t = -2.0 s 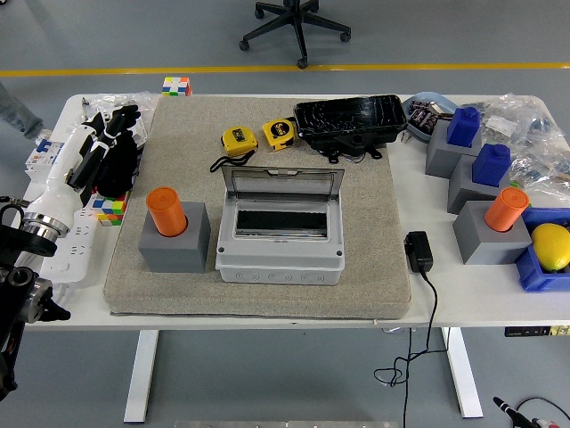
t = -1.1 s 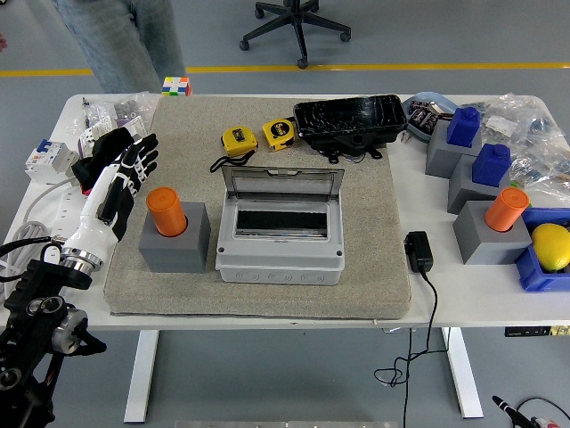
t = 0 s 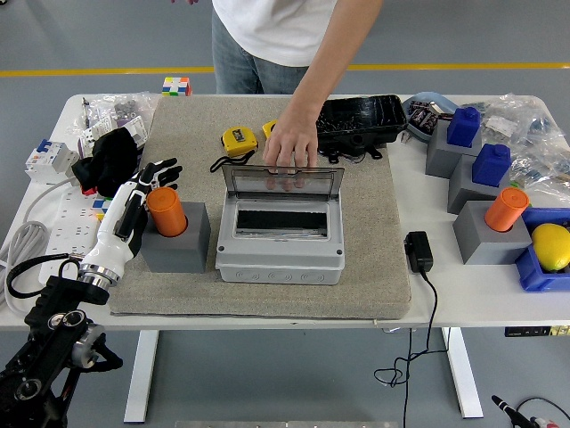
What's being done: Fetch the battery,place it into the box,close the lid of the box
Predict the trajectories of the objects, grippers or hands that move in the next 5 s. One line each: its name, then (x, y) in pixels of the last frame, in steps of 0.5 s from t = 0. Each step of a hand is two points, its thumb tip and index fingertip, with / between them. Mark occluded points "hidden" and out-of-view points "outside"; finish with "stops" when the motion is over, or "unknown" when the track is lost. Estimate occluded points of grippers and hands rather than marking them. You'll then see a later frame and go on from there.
orange cylindrical battery: (167, 211) (167, 211) (167, 212) (168, 212) (168, 212) (166, 216) (165, 221) stops
grey block with round hole: (175, 237) (175, 237) (175, 237) (175, 237) (175, 237) (173, 244) (171, 250) stops
left robot hand: (151, 165)/(175, 160) (171, 175)/(182, 165) (192, 186)/(187, 169) (207, 203)/(192, 174) (209, 203)/(192, 176) (209, 205)/(192, 180) (211, 204)/(192, 185) (213, 205)/(195, 189) (211, 203)/(190, 189) (208, 210)/(188, 198) (209, 210)/(186, 202)
human hand on the left: (196, 1)/(173, 2) (191, 23)/(180, 34) (203, 24)/(196, 34) (216, 27)/(213, 37) stops

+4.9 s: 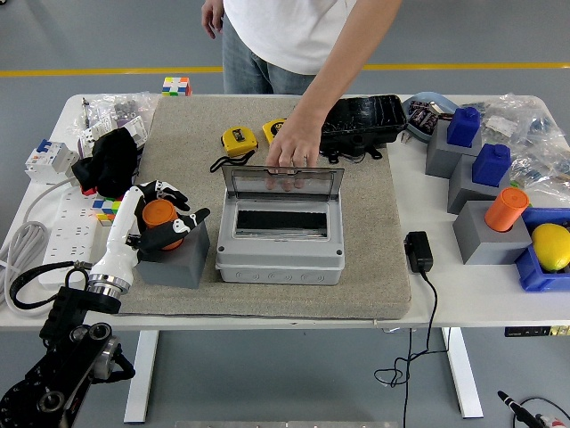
orange cylindrical battery: (163, 225) (163, 226) (159, 223) (151, 209) (164, 181) (223, 201) (272, 223) (301, 227) (302, 218) (294, 210) (292, 213)
left robot hand: (208, 210)/(187, 201) (211, 210)/(183, 209) (207, 200)/(178, 202) (202, 185)/(171, 186) (227, 178)/(192, 170) (288, 219)/(258, 191) (333, 247)/(309, 211) (359, 253)/(338, 219) (357, 241)/(338, 209) (348, 234)/(328, 203) (347, 235)/(327, 205)

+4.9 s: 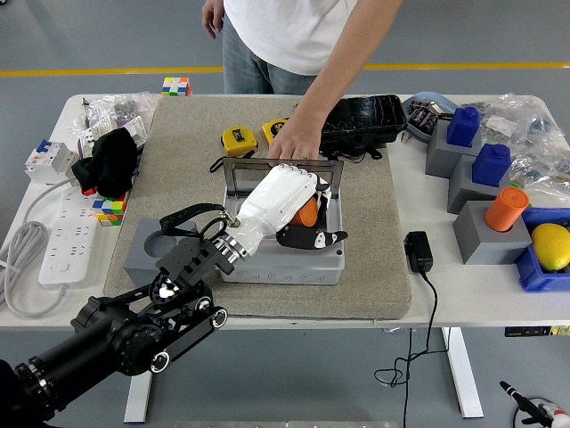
orange cylindrical battery: (292, 212) (292, 214) (296, 218) (300, 226) (303, 230) stops
tinted transparent box lid: (283, 177) (283, 177) (283, 177) (283, 179) (283, 181) (283, 182) (283, 182) (283, 182) (283, 185) (285, 203) (285, 219)
left robot hand: (346, 235)/(327, 204) (351, 236)/(326, 206) (355, 243)/(331, 205) (358, 226)/(341, 169) (351, 194)/(337, 127) (328, 162)/(312, 103) (309, 167)/(289, 126) (300, 177)/(280, 150) (297, 194)/(276, 168) (304, 238)/(287, 206) (312, 284)/(297, 248)

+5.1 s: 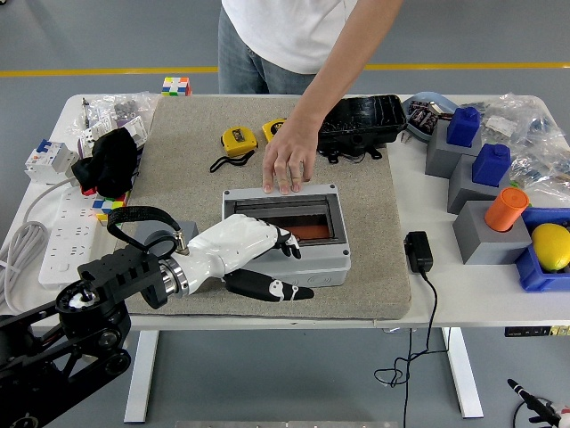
left robot hand: (313, 293)/(299, 257) (299, 196)/(290, 158) (197, 87)/(213, 57) (93, 44)/(129, 30) (74, 60)/(94, 52) (80, 74)/(80, 65) (73, 81)/(69, 72) (69, 81)/(68, 75) (69, 80)/(69, 74) (69, 82)/(76, 76) (74, 83)/(82, 79)
human hand on the right: (265, 169)/(267, 192) (252, 148)/(269, 167) (161, 68)/(181, 77) outside outside outside outside outside outside outside outside

